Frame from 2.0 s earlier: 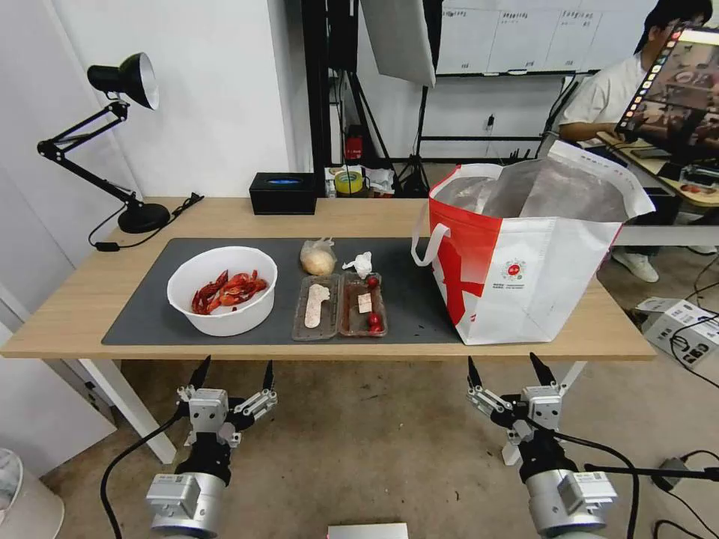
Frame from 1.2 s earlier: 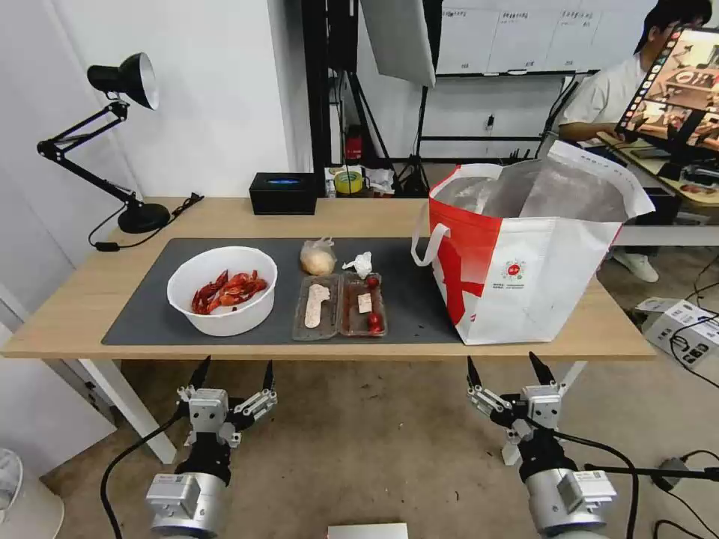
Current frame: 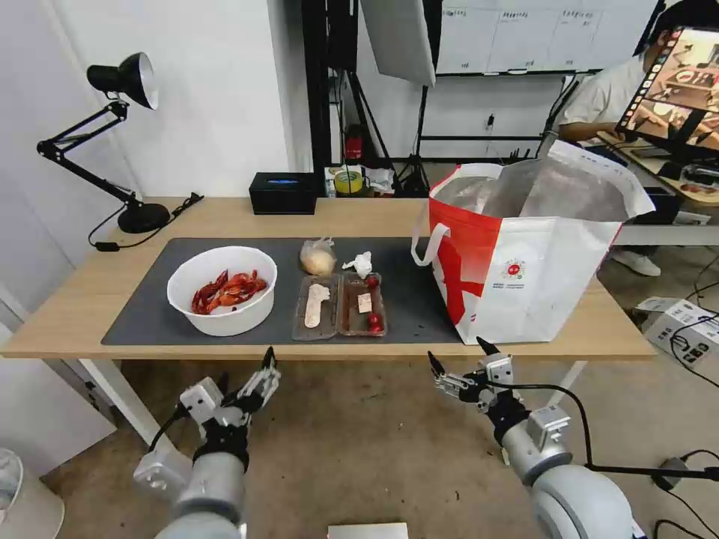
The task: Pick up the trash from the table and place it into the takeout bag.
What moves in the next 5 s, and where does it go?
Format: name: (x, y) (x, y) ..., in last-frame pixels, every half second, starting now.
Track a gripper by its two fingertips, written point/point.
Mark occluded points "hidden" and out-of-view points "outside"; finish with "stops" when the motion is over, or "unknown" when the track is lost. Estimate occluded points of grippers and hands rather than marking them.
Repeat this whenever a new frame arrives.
robot's left gripper: (228, 374)/(270, 347) (263, 350)/(292, 319) (293, 351)/(319, 319) (314, 347)/(339, 317) (332, 346)/(357, 316) (331, 343)/(356, 312) (328, 342)/(352, 312) (327, 339)/(351, 309) (327, 338)/(350, 308) (322, 335)/(344, 304) (312, 322)/(332, 290)
robot's right gripper: (480, 340)/(431, 353) (477, 341)/(429, 354) (477, 343)/(429, 356) (480, 344)/(431, 357) (482, 345)/(434, 358) (481, 347)/(433, 359) (481, 347)/(433, 359) (482, 349)/(434, 360) (480, 351)/(433, 361) stops

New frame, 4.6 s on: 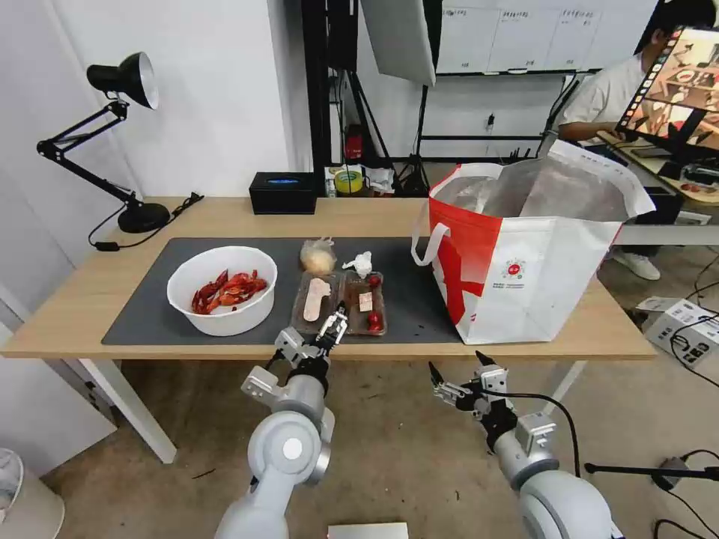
clear plastic clamshell box: (339, 303) (343, 302) (348, 301) (352, 300) (358, 300) stops
robot's left gripper: (320, 332)/(341, 300) (311, 318)/(330, 286) (309, 300)/(327, 268) (319, 294)/(338, 263) (353, 300)/(378, 273) (348, 297)/(380, 278) (341, 271)/(376, 292) (356, 283)/(370, 298) (365, 308)/(365, 308) (368, 317)/(368, 317) (366, 318)/(366, 318)
robot's right gripper: (478, 354)/(431, 364) (478, 355)/(431, 365) (478, 354)/(430, 364) (478, 352)/(431, 362) (484, 345)/(436, 354) (486, 344)/(437, 353) (482, 337)/(434, 347) (478, 330)/(431, 340) (450, 313)/(409, 315) (438, 306)/(404, 301) (429, 291)/(397, 282)

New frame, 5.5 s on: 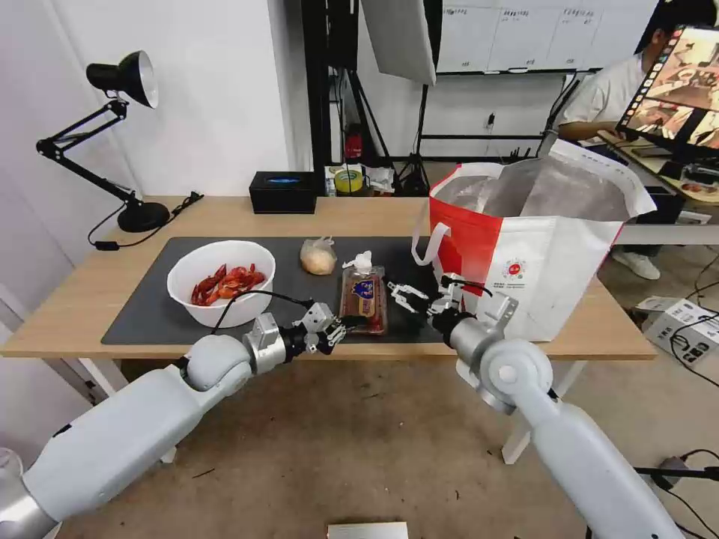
robot's left gripper: (363, 318)/(363, 318) (361, 315)/(361, 315) (358, 316)/(359, 316) (356, 316)/(356, 316) (355, 316)/(356, 316) (354, 319)/(354, 319) (354, 317)/(354, 317) (350, 316)/(350, 316) (345, 316)/(345, 316) (320, 318)/(320, 318) (298, 323)/(298, 323)
robot's right gripper: (415, 292)/(384, 279) (401, 299)/(370, 285) (393, 295)/(362, 280) (383, 295)/(353, 281) (377, 298)/(347, 283) (371, 300)/(340, 285) (366, 300)/(345, 290) (356, 299)/(351, 297) (355, 297)/(355, 297) (353, 296)/(353, 296) (358, 291)/(358, 291)

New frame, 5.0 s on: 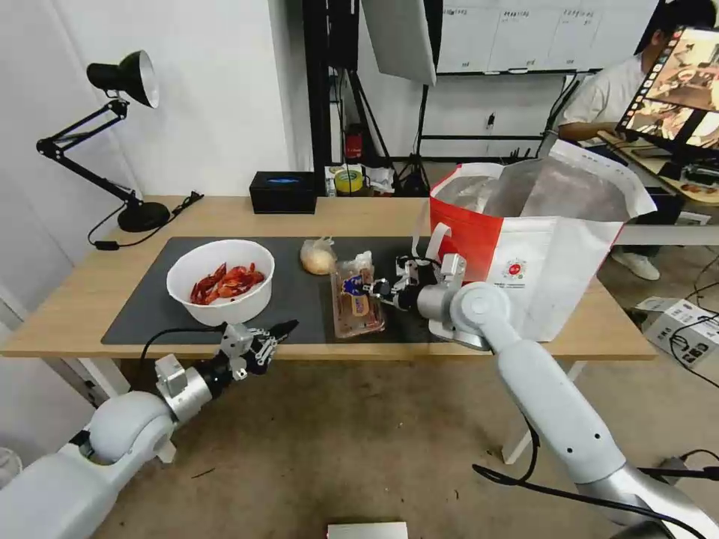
clear plastic clamshell box: (356, 299) (360, 258) (409, 187) (492, 151) (494, 170) (485, 209) hidden hidden hidden hidden hidden
robot's left gripper: (298, 323)/(298, 323) (263, 313)/(275, 321) (220, 322)/(259, 334) (219, 324)/(264, 336) (221, 327)/(267, 339) (227, 329)/(271, 342) (224, 325)/(269, 338) (217, 322)/(263, 334) (203, 322)/(251, 332) (190, 329)/(240, 334) (185, 344)/(236, 348)
robot's right gripper: (358, 291)/(358, 291) (355, 253)/(355, 253) (418, 165)/(418, 165) (517, 139)/(517, 139) (510, 161)/(510, 161) (509, 183)/(494, 171) (504, 184)/(472, 158) (474, 162)/(436, 150) (460, 193)/(410, 213) (461, 257)/(410, 274) (492, 318)/(440, 321)

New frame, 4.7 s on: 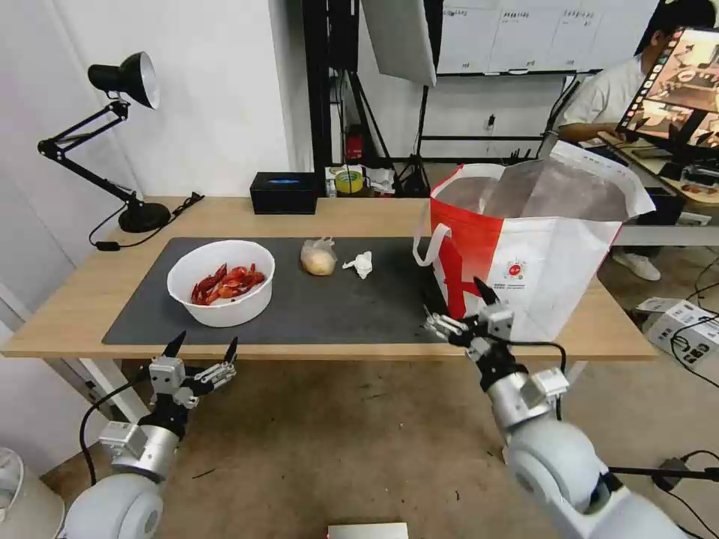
robot's left gripper: (184, 334)/(235, 338) (186, 353)/(237, 357) (181, 359)/(232, 363) (178, 361)/(230, 365) (178, 361)/(230, 365) (184, 359)/(236, 364) (184, 360)/(236, 365) (184, 362)/(235, 367) (183, 362)/(235, 367) (188, 358)/(239, 364) (188, 358)/(239, 364)
robot's right gripper: (476, 281)/(424, 291) (492, 335)/(440, 339) (475, 350)/(426, 358) (469, 355)/(421, 365) (450, 330)/(403, 344) (397, 294)/(353, 314) (388, 274)/(345, 282) (386, 263)/(343, 263) (389, 259)/(347, 258) (389, 254)/(348, 254) (384, 252)/(345, 254)

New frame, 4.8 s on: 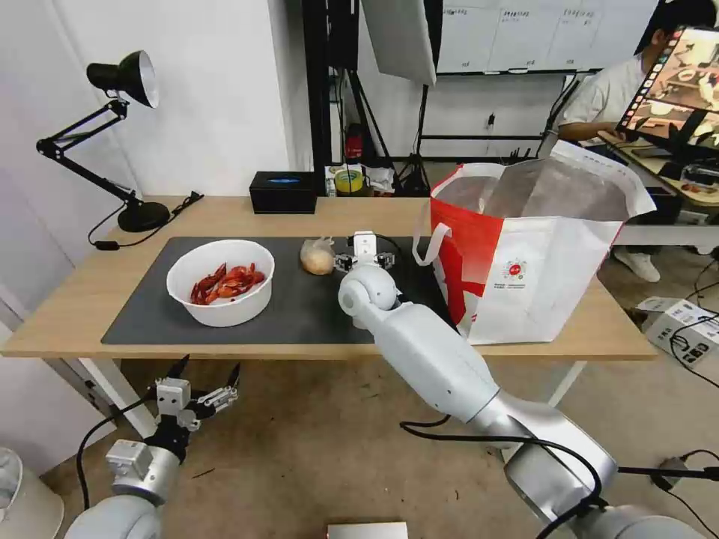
robot's left gripper: (188, 357)/(238, 364) (191, 359)/(242, 366) (191, 359)/(242, 366) (192, 361)/(243, 368) (191, 364)/(243, 371) (190, 369)/(243, 375) stops
robot's right gripper: (384, 253)/(344, 254) (386, 252)/(346, 254) (385, 255)/(346, 258) (385, 258)/(347, 261) (386, 264)/(349, 268) (384, 260)/(346, 265) (378, 261)/(348, 265) (368, 265)/(359, 266) (364, 263)/(364, 263) (379, 249)/(379, 249) (374, 251)/(374, 251)

